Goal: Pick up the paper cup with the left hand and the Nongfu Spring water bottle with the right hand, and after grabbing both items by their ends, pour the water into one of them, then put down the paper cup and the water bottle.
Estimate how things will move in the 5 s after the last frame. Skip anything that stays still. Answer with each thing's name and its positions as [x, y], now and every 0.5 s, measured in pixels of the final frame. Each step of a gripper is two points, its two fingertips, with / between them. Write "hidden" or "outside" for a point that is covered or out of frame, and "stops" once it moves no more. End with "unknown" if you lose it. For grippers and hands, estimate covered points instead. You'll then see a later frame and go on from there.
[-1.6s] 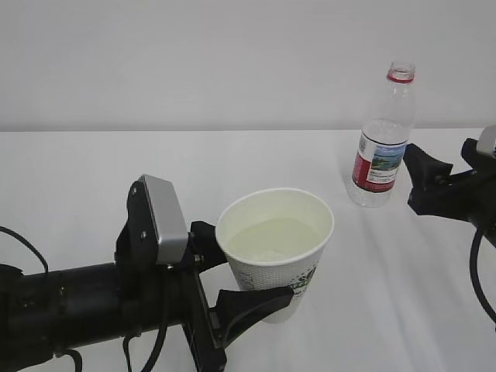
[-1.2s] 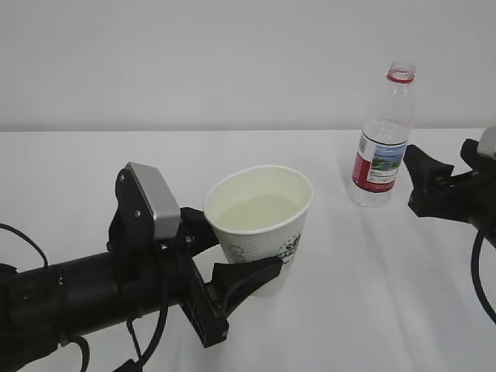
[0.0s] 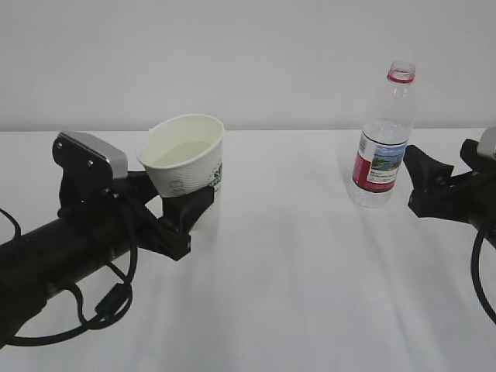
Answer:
white paper cup: [184, 164] [137, 151] [89, 137] [59, 135] [51, 149] [51, 151] [60, 139] [58, 131] [54, 131] [59, 136] [63, 139]
robot's left gripper: [179, 178]/[208, 193] [128, 161]/[159, 169] [81, 151]/[113, 155] [50, 148]/[84, 149] [40, 160]/[74, 160] [50, 171]/[83, 170] [63, 157]/[94, 156] [54, 147]/[84, 143] [58, 148]/[87, 145] [60, 153]/[89, 149] [55, 154]/[94, 149]

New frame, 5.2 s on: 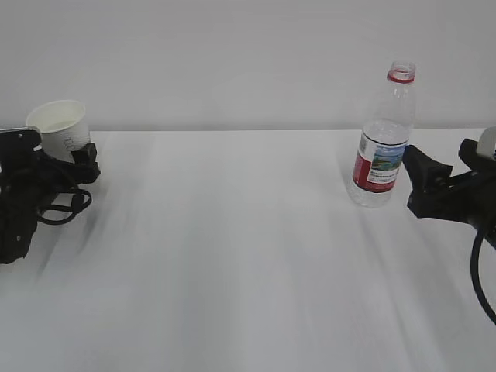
robot's left gripper: [55, 154]/[94, 149] [45, 161]/[86, 157] [23, 146]/[67, 143] outside/[41, 103] outside/[7, 69] outside outside stops
robot's right gripper: [409, 157]/[458, 150] [409, 157]/[458, 150] [415, 147]/[465, 140] [434, 125]/[487, 119] [458, 115]/outside [488, 117]/outside outside outside outside outside outside

